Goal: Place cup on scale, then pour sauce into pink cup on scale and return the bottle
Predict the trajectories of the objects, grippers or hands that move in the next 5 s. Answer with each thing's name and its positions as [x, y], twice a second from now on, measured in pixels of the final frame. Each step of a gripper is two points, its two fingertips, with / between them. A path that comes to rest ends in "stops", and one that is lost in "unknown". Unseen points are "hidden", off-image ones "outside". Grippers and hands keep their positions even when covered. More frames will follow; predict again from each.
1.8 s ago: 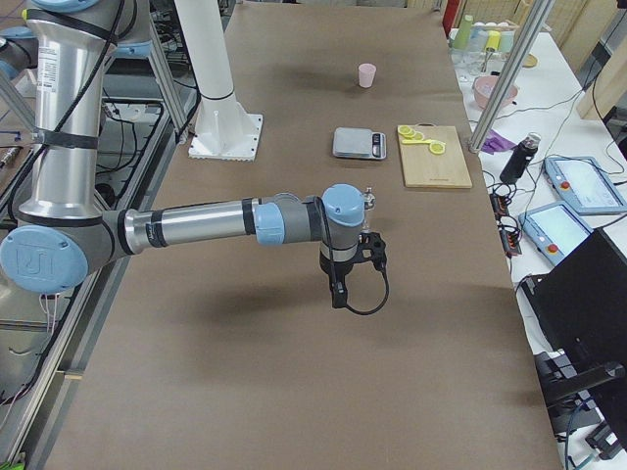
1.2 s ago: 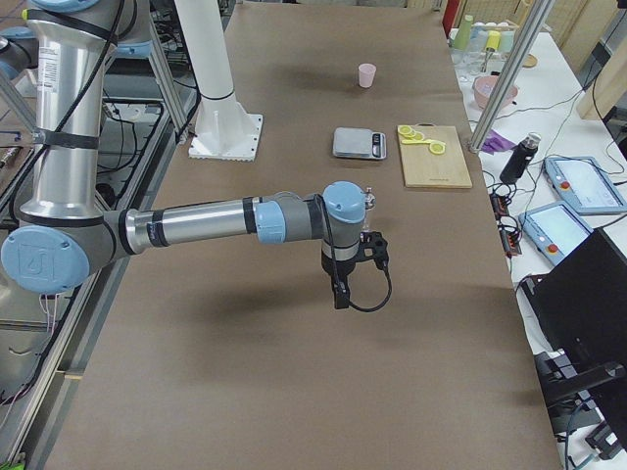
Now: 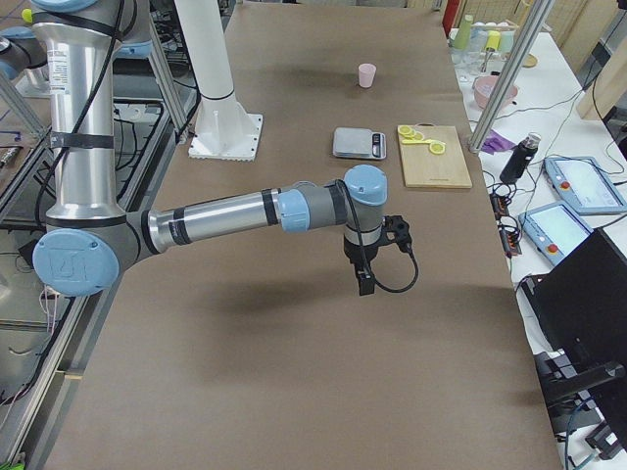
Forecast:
pink cup: [366, 75] [366, 75] [366, 75] [366, 75] [366, 75] [366, 75] [367, 76] [368, 77] [368, 79] [358, 104] [357, 114]
right gripper: outside outside [378, 18]/[387, 11] [376, 28]/[384, 22] [373, 48]/[377, 43] [370, 67]/[371, 63] [370, 68]/[371, 64] [370, 69]/[371, 65] [369, 71]/[370, 67] [359, 95]/[360, 91] [358, 105]/[359, 102]

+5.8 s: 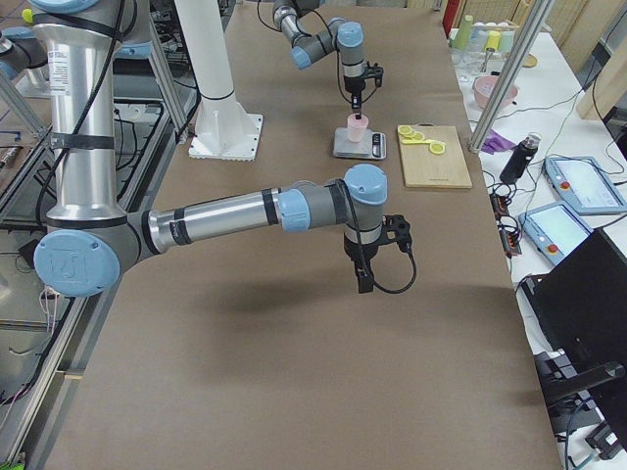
left gripper: [365, 292]/[363, 276] [365, 292]/[363, 276] [365, 292]/[364, 276] [366, 291]/[364, 275] [368, 286]/[366, 271] [376, 276]/[371, 262] [381, 268]/[373, 254] [376, 268]/[364, 253] [371, 267]/[356, 252] [373, 260]/[353, 246] [376, 250]/[353, 238]
right gripper: [358, 119]/[359, 116] [359, 122]/[360, 118] [361, 124]/[362, 119] [361, 124]/[363, 115] [370, 96]/[375, 87] [382, 54]/[387, 46] [392, 20]/[396, 13] outside outside outside outside

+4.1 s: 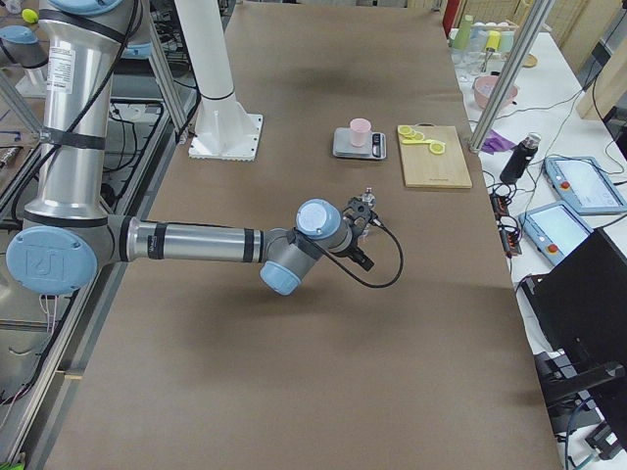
left gripper: [370, 267]/[354, 252] [373, 257]/[353, 244] [377, 247]/[353, 236] [379, 240]/[353, 229] [380, 234]/[353, 224] [382, 231]/[354, 221] [383, 234]/[355, 224] [383, 234]/[356, 225] [382, 233]/[356, 225] [382, 232]/[357, 224] [385, 231]/[361, 222]

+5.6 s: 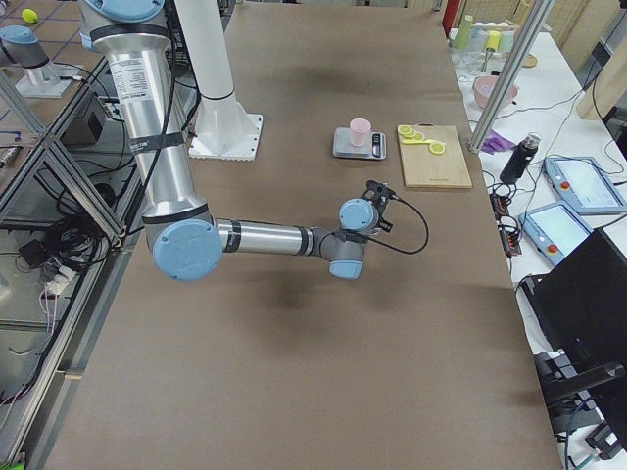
clear glass sauce bottle: [372, 213] [379, 201] [377, 191] [370, 180] [363, 170] [357, 165] [352, 163] [347, 160] [348, 155] [350, 150] [351, 145]
left gripper: [390, 229]/[365, 220] [396, 216]/[372, 207] [393, 203]/[369, 195] [383, 192]/[362, 185] [374, 180]/[354, 174] [367, 172]/[347, 169] [362, 167]/[342, 166] [357, 162]/[338, 162] [358, 157]/[339, 157] [360, 152]/[341, 151] [362, 147]/[343, 146]

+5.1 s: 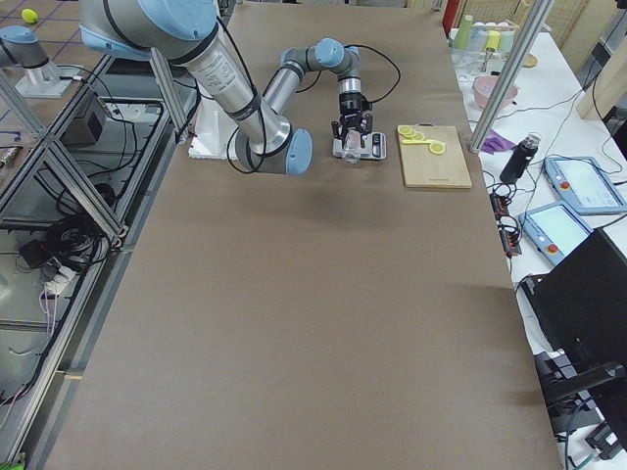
clear glass sauce bottle: [352, 144] [349, 141] [347, 138] [345, 136] [347, 135] [349, 133] [355, 139] [358, 150] [360, 163] [363, 170] [362, 177]
left gripper: [362, 146]/[343, 145] [360, 143]/[340, 141] [358, 139]/[338, 137] [357, 137]/[337, 134] [359, 136]/[338, 133] [360, 134]/[340, 132] [365, 140]/[346, 140] [369, 153]/[349, 152] [371, 168]/[350, 166] [374, 177]/[353, 173] [373, 185]/[352, 180]

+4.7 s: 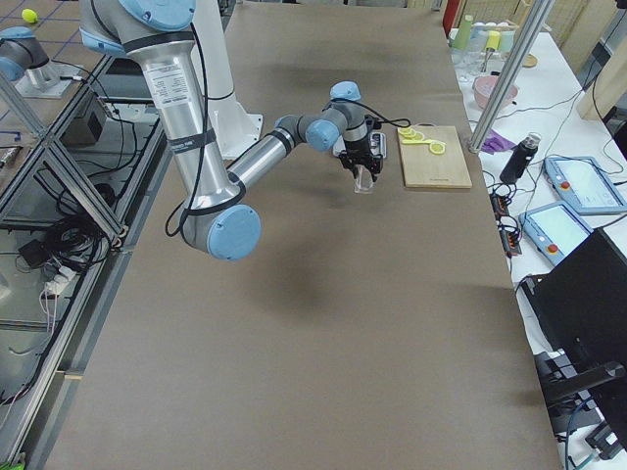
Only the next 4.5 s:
clear glass sauce bottle: [364, 171] [361, 180] [357, 190] [353, 199] [355, 199] stops
left gripper: [375, 179]/[355, 174] [373, 189]/[351, 183] [370, 198]/[347, 192] [367, 207]/[343, 201] [370, 208]/[346, 201] [374, 208]/[349, 202] stops

